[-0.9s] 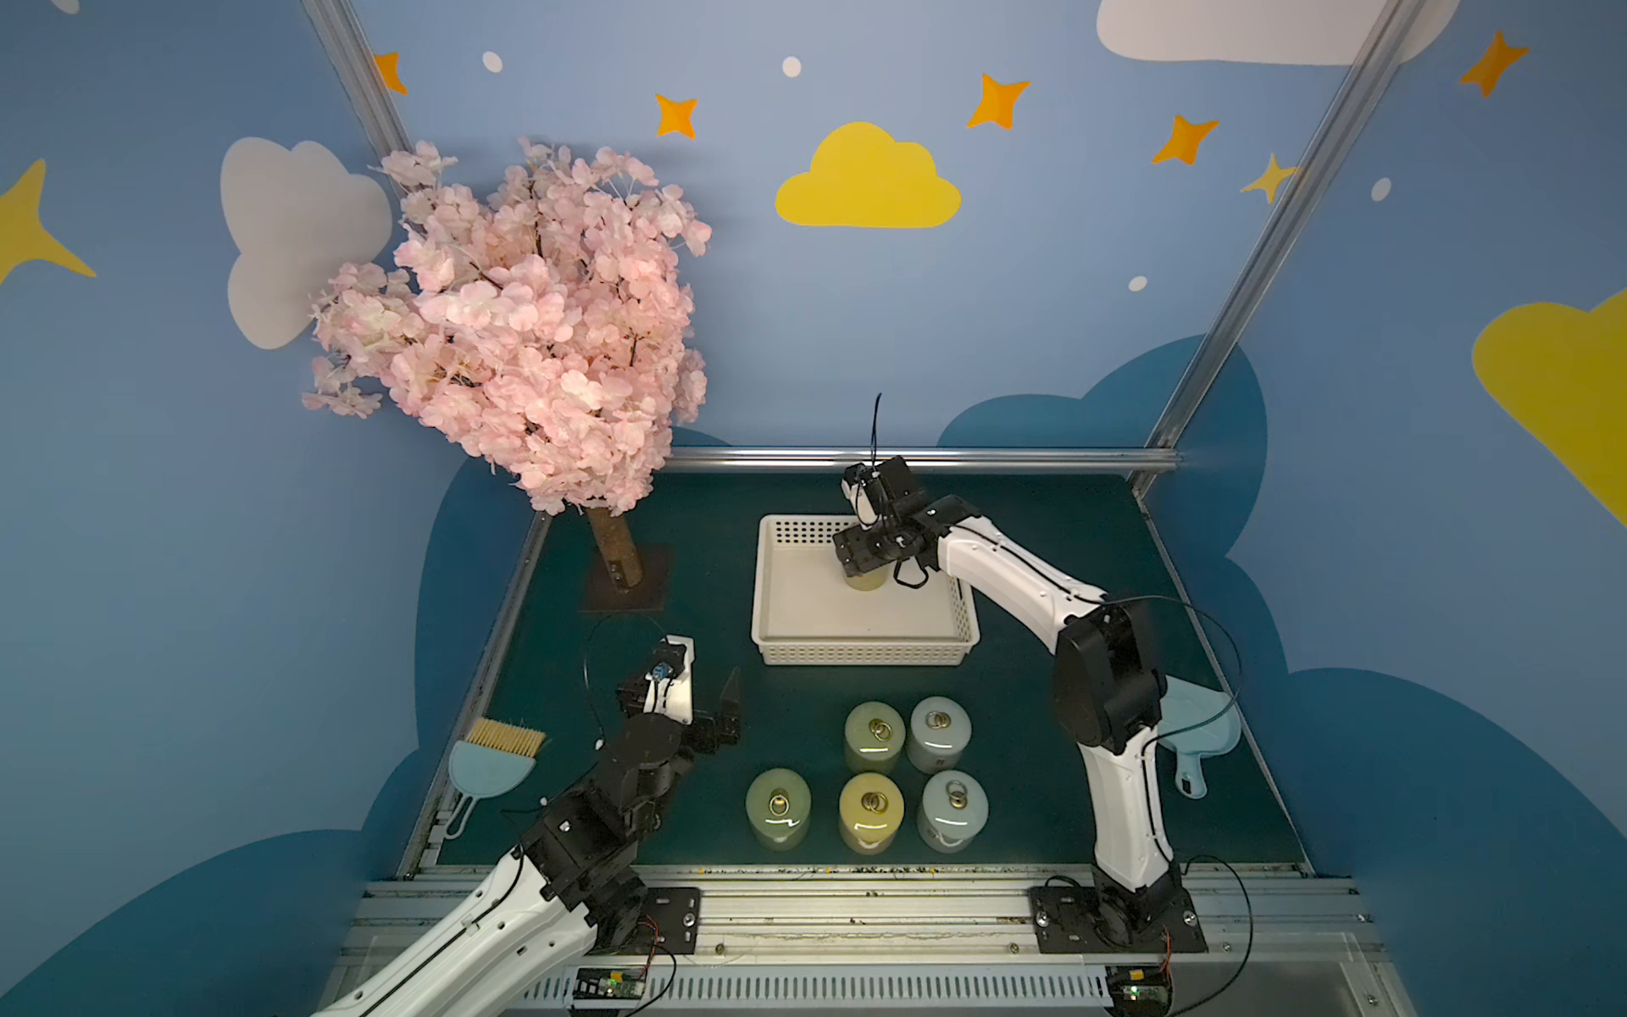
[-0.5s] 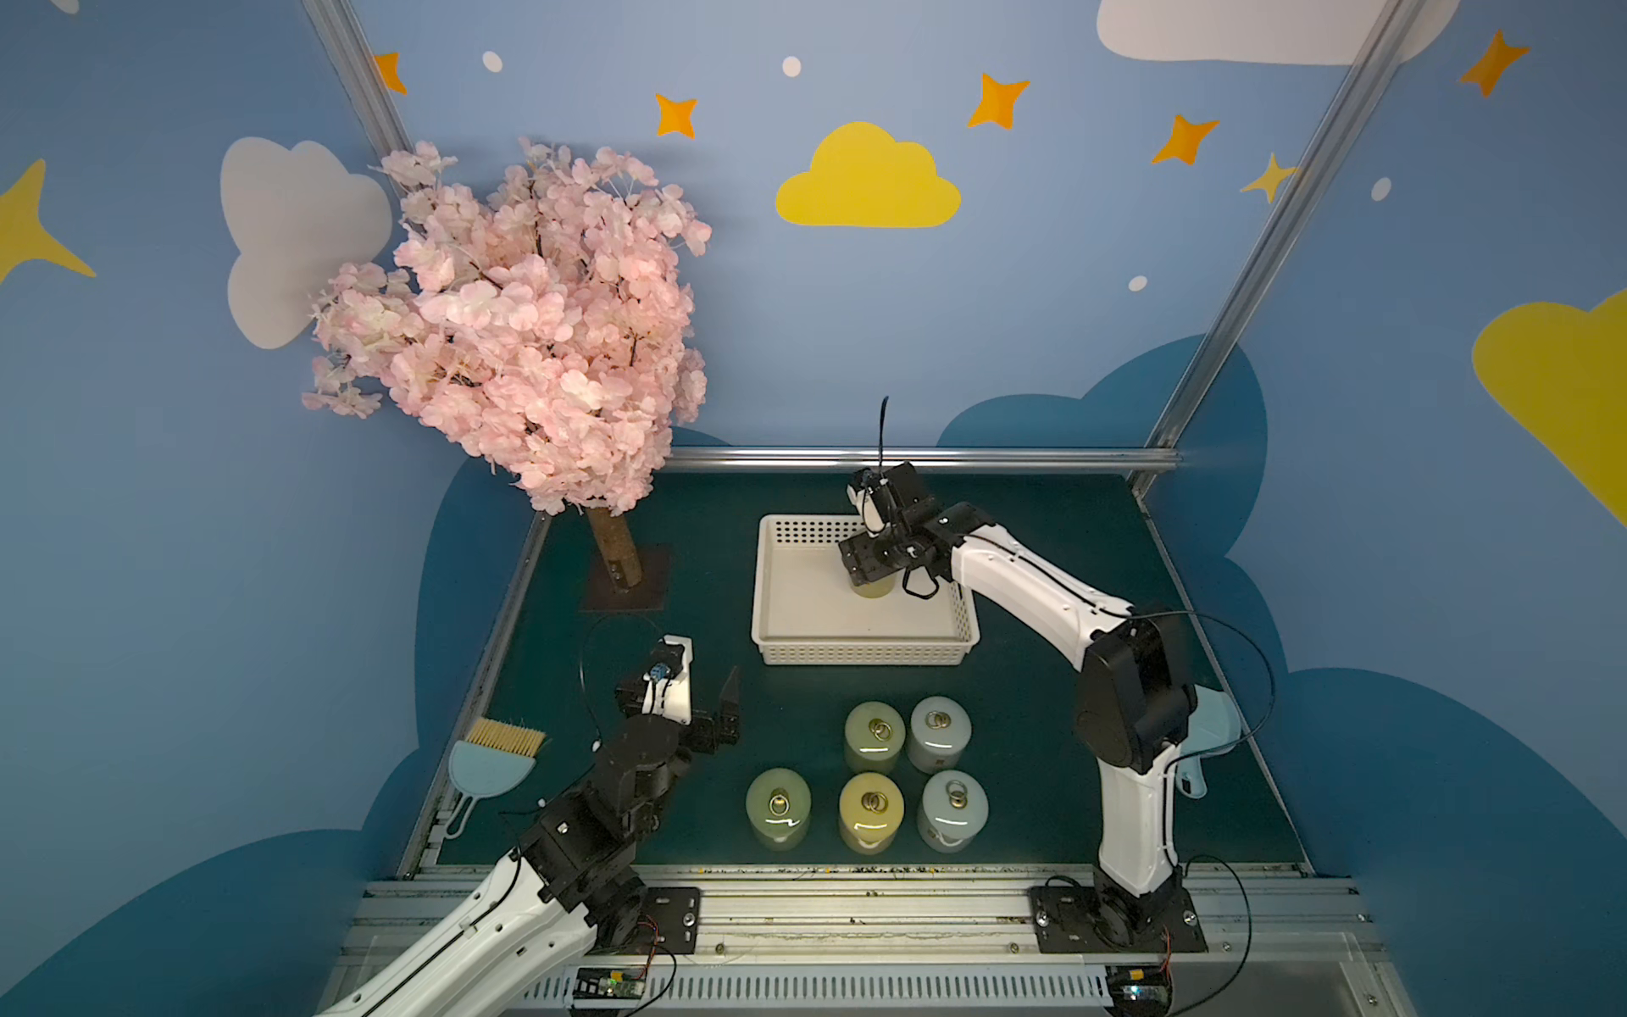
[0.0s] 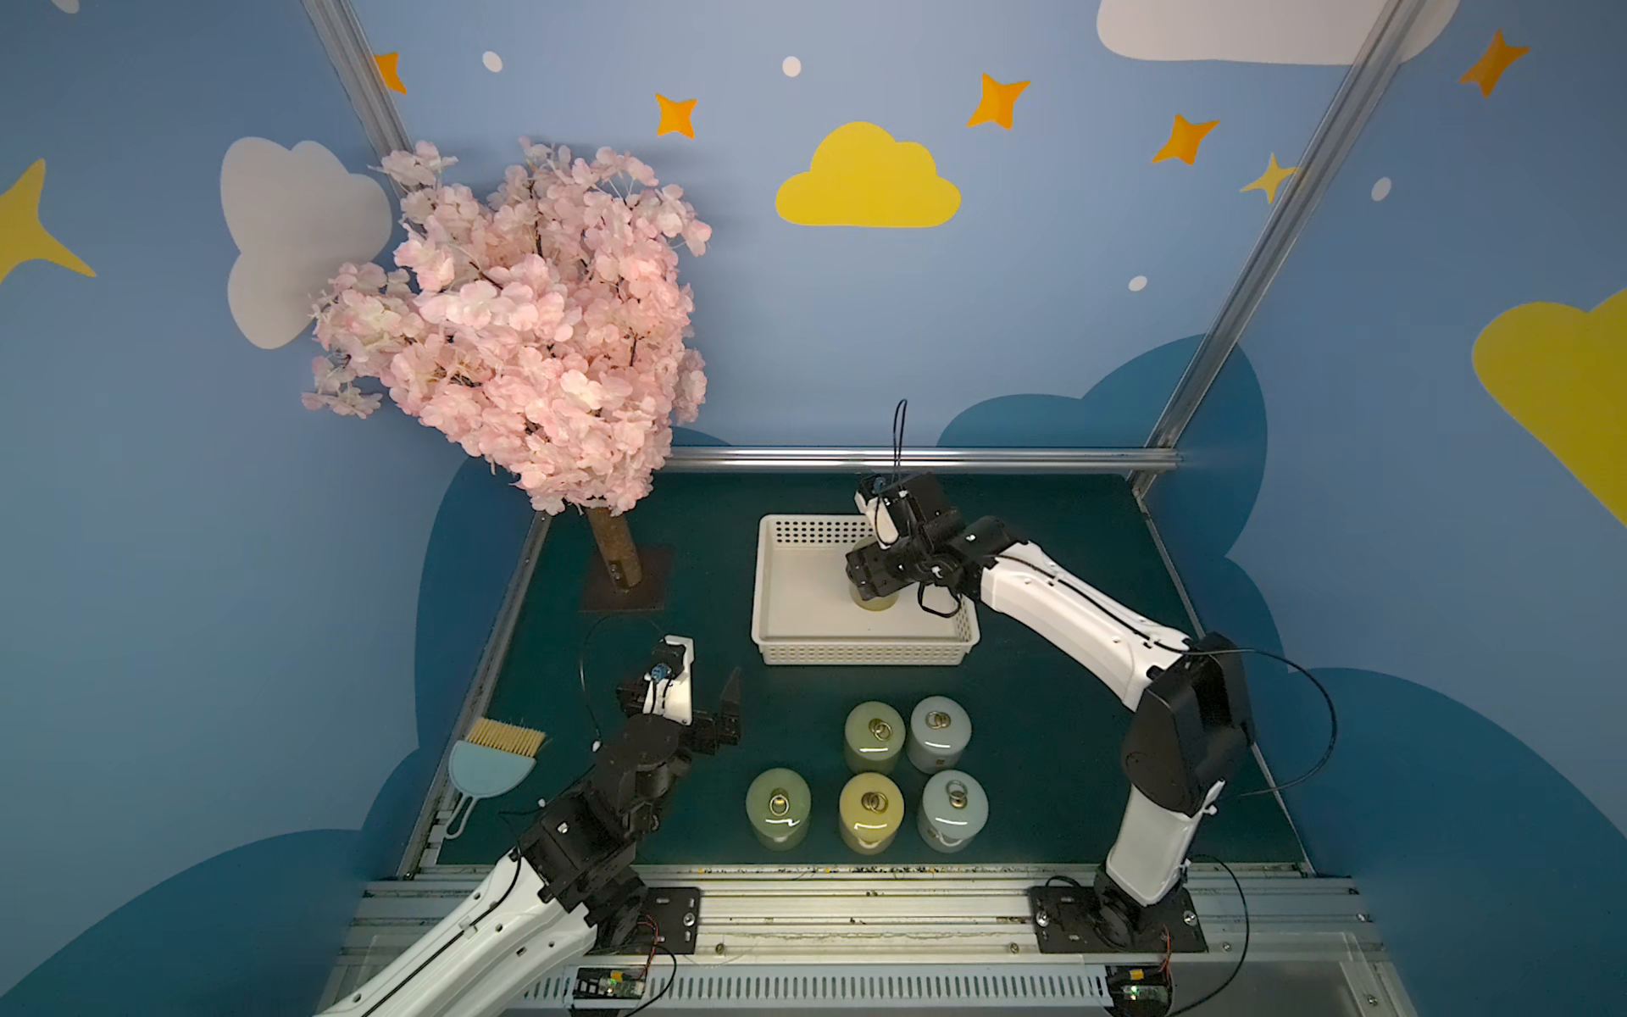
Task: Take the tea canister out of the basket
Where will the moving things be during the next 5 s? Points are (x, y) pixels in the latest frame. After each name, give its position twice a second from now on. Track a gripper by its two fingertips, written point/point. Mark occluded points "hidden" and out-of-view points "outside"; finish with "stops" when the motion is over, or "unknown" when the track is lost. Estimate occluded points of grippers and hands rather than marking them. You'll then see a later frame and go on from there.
yellow tea canister: (872, 580) (857, 618) (819, 656) (800, 681) (793, 702) (792, 709) (791, 713) stops
right gripper: (849, 559)/(862, 600) (836, 605)/(859, 648) (798, 653)/(831, 692) (781, 683)/(816, 717) (775, 704)/(811, 735) (772, 711)/(807, 741) (769, 714)/(805, 745) (767, 717)/(802, 748) (765, 718)/(800, 751) (763, 715)/(797, 754) (766, 703)/(792, 748)

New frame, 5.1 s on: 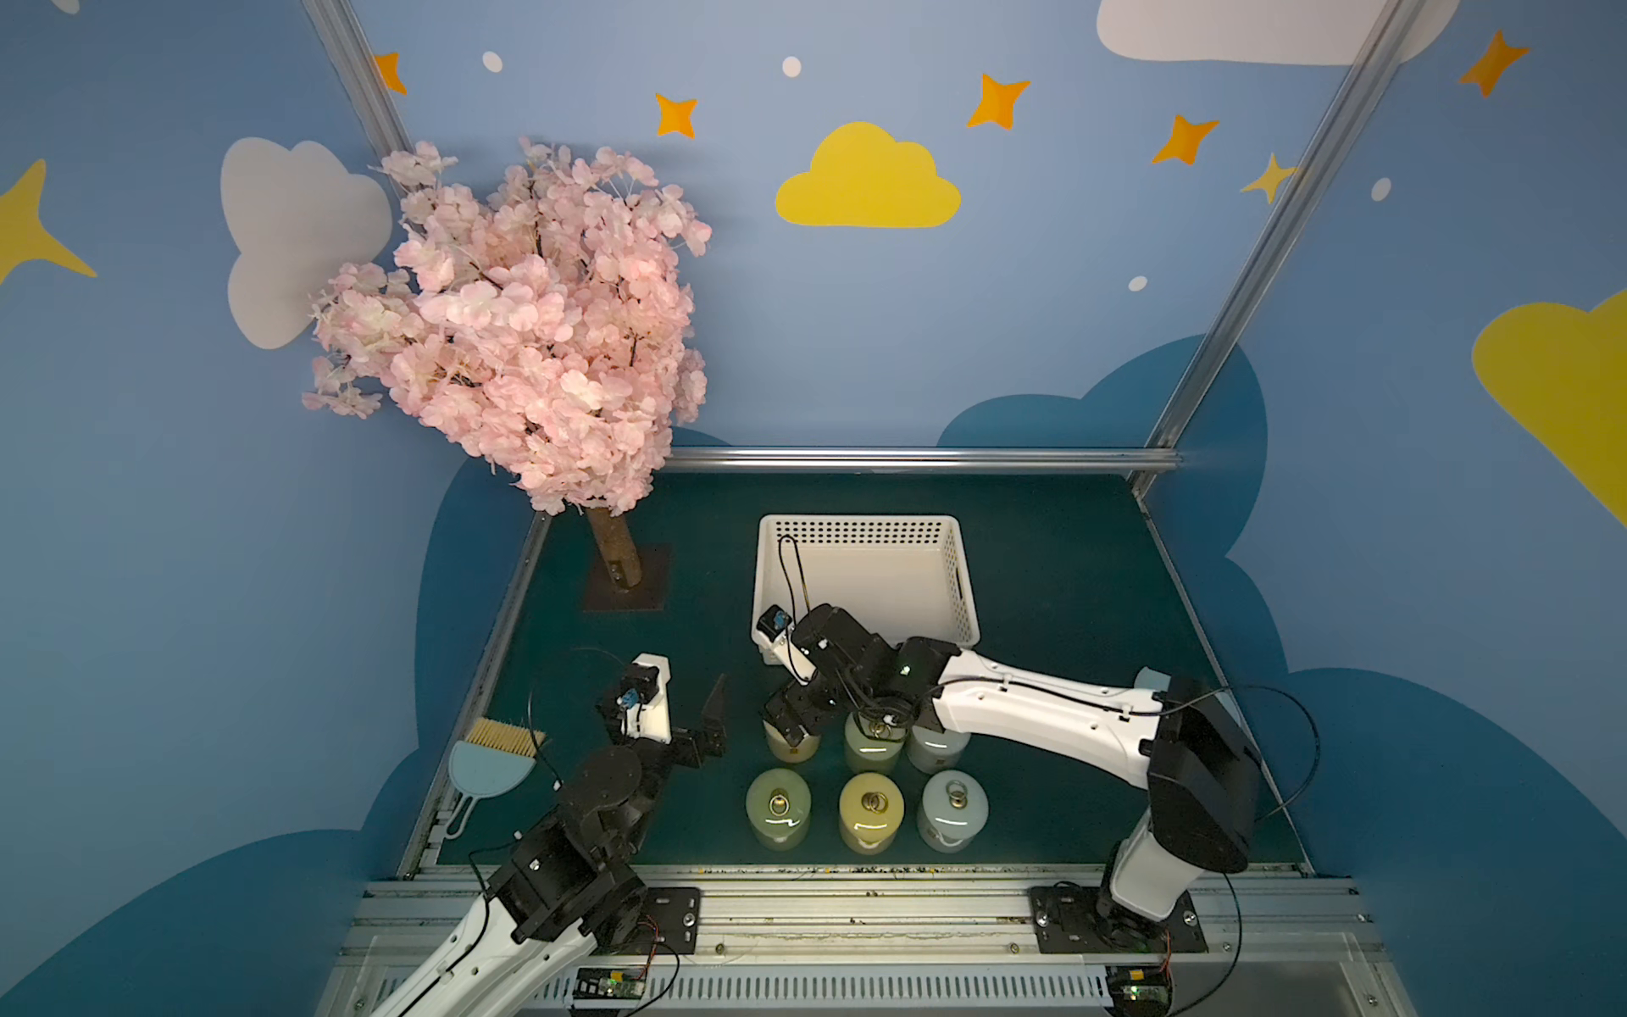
left gripper: (725, 674)/(722, 737) (745, 681)/(735, 745) (729, 664)/(727, 722) (706, 642)/(710, 695) (687, 630)/(690, 671) stops
right gripper: (768, 699)/(791, 745) (831, 669)/(847, 717) (920, 643)/(932, 692) (997, 622)/(1001, 666) (1026, 612)/(1027, 653) (1022, 605)/(1022, 646) (1020, 601)/(1020, 641) (1028, 618)/(1030, 654) stops

